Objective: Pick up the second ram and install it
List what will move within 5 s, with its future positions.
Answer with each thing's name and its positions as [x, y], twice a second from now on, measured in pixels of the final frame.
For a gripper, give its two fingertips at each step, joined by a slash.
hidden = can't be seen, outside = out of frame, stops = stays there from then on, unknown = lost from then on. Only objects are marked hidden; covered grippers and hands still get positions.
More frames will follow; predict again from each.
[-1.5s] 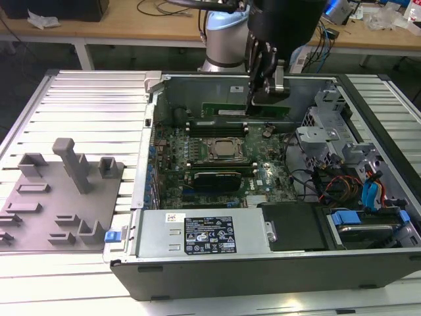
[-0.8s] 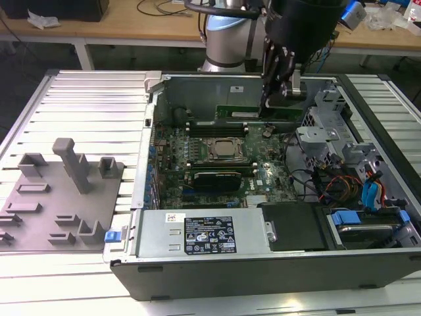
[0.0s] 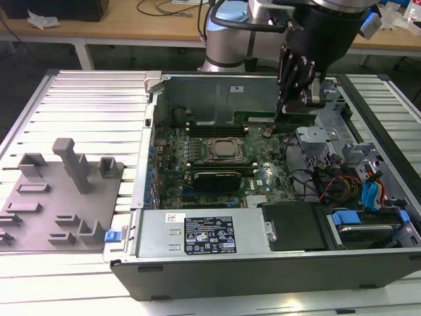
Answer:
green RAM stick: [274, 118] [274, 121] [273, 123] [272, 125] [271, 128] [270, 131] [269, 134] [265, 135] [261, 136] [257, 138] [256, 140]
gripper: [280, 116]/[280, 118] [279, 119]/[279, 120] [279, 119]/[280, 121] [278, 123]/[278, 125] [277, 126]/[277, 128] [276, 129]/[276, 131] [275, 132]/[276, 133] [273, 134]/[274, 136] [266, 134]/[267, 135] [261, 137]/[261, 138] [260, 139]/[260, 141]

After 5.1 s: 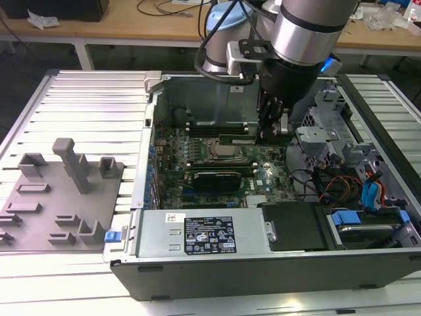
green RAM stick: [256, 141] [255, 143] [254, 146] [252, 148] [250, 150] [249, 151] [249, 151] [245, 151] stops
gripper: [260, 140]/[260, 141] [259, 142]/[260, 144] [258, 145]/[259, 146] [257, 148]/[257, 150] [253, 150]/[254, 152] [253, 150]/[254, 152] [253, 150]/[254, 152] [251, 151]/[251, 152] [247, 150]/[247, 151] stops

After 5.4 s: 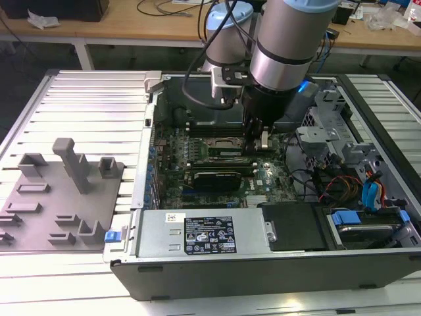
green RAM stick: [242, 153] [242, 154] [241, 155] [239, 155] [237, 155] [231, 155] [227, 158] [224, 160] stops
gripper: [246, 153]/[246, 154] [246, 153]/[246, 155] [246, 154]/[246, 156] [244, 156]/[244, 157] [240, 155]/[240, 156] [234, 155]/[234, 157] [228, 158]/[228, 159] [228, 160]/[228, 161] stops

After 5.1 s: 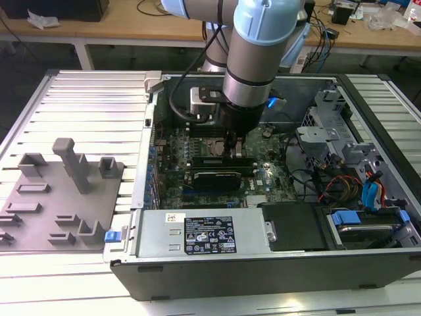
gripper: [226, 161]/[226, 163] [226, 162]/[227, 163] [227, 162]/[227, 163] [226, 162]/[227, 164] [226, 161]/[227, 166] [226, 157]/[228, 166] [227, 152]/[228, 161] [228, 151]/[228, 154] [228, 150]/[228, 150] stops

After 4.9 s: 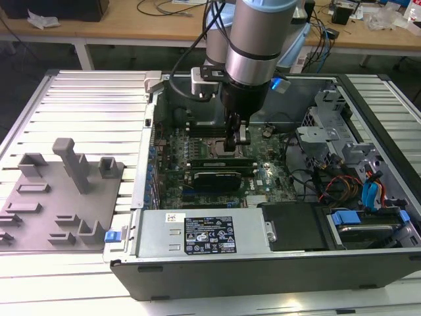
gripper: [228, 150]/[228, 150] [235, 150]/[235, 150] [246, 150]/[246, 150] [254, 151]/[254, 151] [253, 155]/[253, 155] [250, 160]/[250, 160] [250, 160]/[250, 160] [245, 158]/[245, 158] [232, 158]/[232, 158] [213, 159]/[213, 159] [207, 159]/[207, 159]

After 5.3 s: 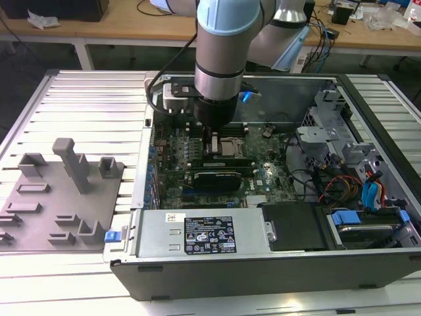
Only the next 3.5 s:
gripper: [206, 159]/[206, 160] [205, 157]/[205, 158] [203, 159]/[204, 159] [203, 159]/[203, 159] [213, 156]/[213, 156] [221, 151]/[221, 151] [222, 140]/[222, 140] [222, 139]/[222, 140]

